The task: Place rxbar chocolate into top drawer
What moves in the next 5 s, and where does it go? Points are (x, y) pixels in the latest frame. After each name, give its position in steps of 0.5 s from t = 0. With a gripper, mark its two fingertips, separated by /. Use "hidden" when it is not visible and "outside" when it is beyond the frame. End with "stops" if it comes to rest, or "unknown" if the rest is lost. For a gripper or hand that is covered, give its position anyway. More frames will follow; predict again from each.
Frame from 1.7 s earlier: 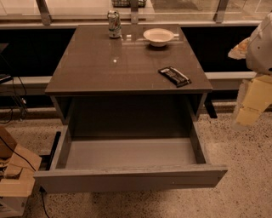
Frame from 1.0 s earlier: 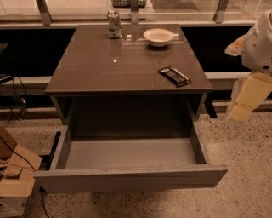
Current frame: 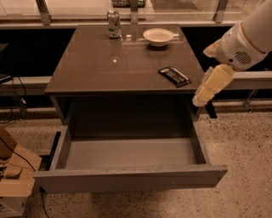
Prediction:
robot gripper: (196, 103)/(204, 52) (191, 102)/(200, 58) (184, 99)/(195, 61) (175, 95)/(191, 63) (167, 92)/(186, 64) (165, 88)/(183, 65) (165, 83)/(180, 66) (166, 80)/(176, 68) (167, 79)/(174, 69) stops

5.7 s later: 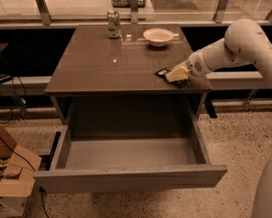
black rxbar chocolate bar: (172, 77) (172, 77) (172, 77) (172, 77) (172, 77) (174, 75) (176, 74) stops
robot gripper: (167, 78)/(173, 70) (166, 80)/(174, 69) (162, 85)/(177, 66) (160, 84)/(179, 63) (156, 82)/(174, 63) (160, 77)/(168, 67) (161, 73)/(163, 68) (156, 72)/(162, 62) (148, 75)/(172, 44) (153, 73)/(178, 49) (159, 75)/(181, 57)

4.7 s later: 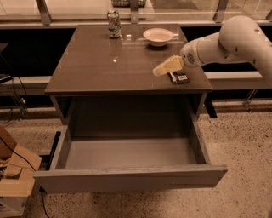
black rxbar chocolate bar: (176, 74) (176, 74) (176, 74) (175, 74) (174, 75) (166, 62) (150, 56) (149, 66) (142, 91) (135, 117) (131, 144)
robot gripper: (155, 72)/(181, 51) (162, 76)/(182, 60) (165, 76)/(178, 65) (166, 76)/(176, 67) (167, 75)/(173, 68) (159, 64)/(167, 53) (143, 58)/(150, 44) (142, 68)/(149, 54) (134, 94)/(141, 79) (128, 119)/(135, 105) (125, 145)/(132, 133)

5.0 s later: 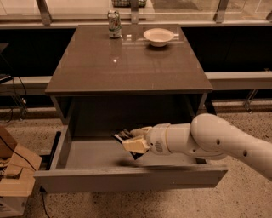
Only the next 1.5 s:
black rxbar chocolate bar: (131, 144) (133, 151) (134, 154) (133, 157)
robot gripper: (125, 145)/(132, 133) (126, 152)/(133, 141) (125, 154)/(135, 142) (122, 155)/(135, 142)

